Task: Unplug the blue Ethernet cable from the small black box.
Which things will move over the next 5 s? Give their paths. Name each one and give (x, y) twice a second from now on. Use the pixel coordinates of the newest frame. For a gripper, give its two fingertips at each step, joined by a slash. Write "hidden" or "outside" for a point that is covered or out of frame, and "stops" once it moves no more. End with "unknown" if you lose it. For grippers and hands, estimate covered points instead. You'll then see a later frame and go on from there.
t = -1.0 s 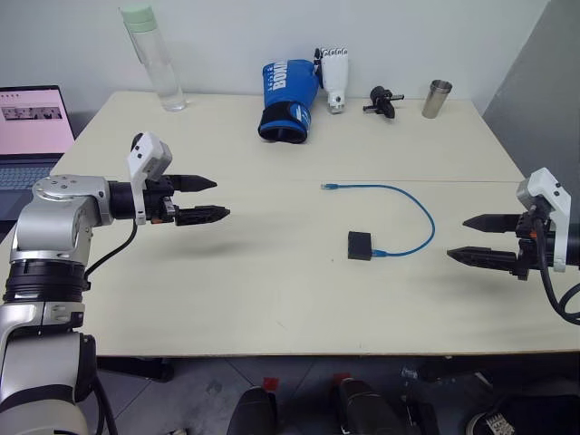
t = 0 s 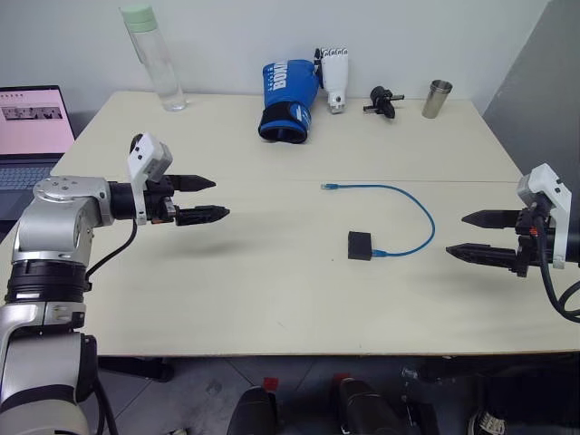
small black box: (360, 246) (360, 246) (360, 246) (360, 240) (360, 213) (358, 177) (332, 174) (320, 171) (319, 173) (311, 179) (310, 179)
blue Ethernet cable: (395, 216) (395, 216) (395, 216) (395, 214) (393, 205) (389, 189) (382, 182) (379, 183) (377, 184) (375, 188) (370, 191)
left gripper: (217, 184)/(230, 211) (244, 200)/(254, 231) (293, 233)/(299, 271) (288, 227)/(296, 265) (287, 209)/(297, 244) (286, 185)/(298, 214) (305, 165)/(320, 190) (317, 167)/(329, 186) (324, 173)/(328, 181) (316, 179)/(320, 185) (316, 179)/(320, 184)
right gripper: (461, 219)/(446, 249) (438, 228)/(424, 259) (381, 239)/(372, 268) (380, 236)/(374, 257) (379, 219)/(375, 230) (377, 185)/(374, 192) (354, 175)/(354, 183) (343, 171)/(343, 180) (342, 170)/(342, 182) (344, 169)/(338, 194) (342, 171)/(335, 195)

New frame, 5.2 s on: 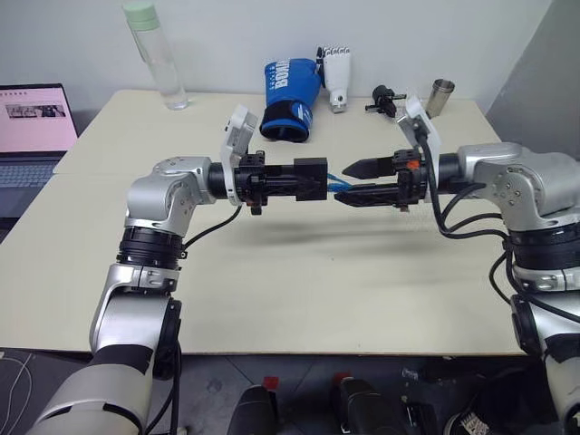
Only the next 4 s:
small black box: (310, 179) (312, 177) (314, 177) (310, 177) (306, 178) (308, 178) (298, 177) (273, 179) (249, 180)
blue Ethernet cable: (368, 192) (370, 194) (374, 197) (386, 202) (397, 210) (394, 222) (398, 231) (399, 233) (400, 236)
left gripper: (316, 179)/(320, 184) (318, 177)/(321, 182) (319, 177)/(323, 182) (316, 177)/(320, 183) (312, 178)/(315, 184) (314, 178)/(318, 184) (303, 177)/(307, 183) (277, 177)/(282, 183) (251, 176)/(257, 182)
right gripper: (342, 172)/(333, 196) (334, 173)/(328, 193) (333, 181)/(330, 193) (354, 189)/(352, 196) (378, 207)/(375, 213) (371, 233)/(365, 242) (373, 235)/(362, 254) (371, 209)/(356, 233) (368, 182)/(350, 213)

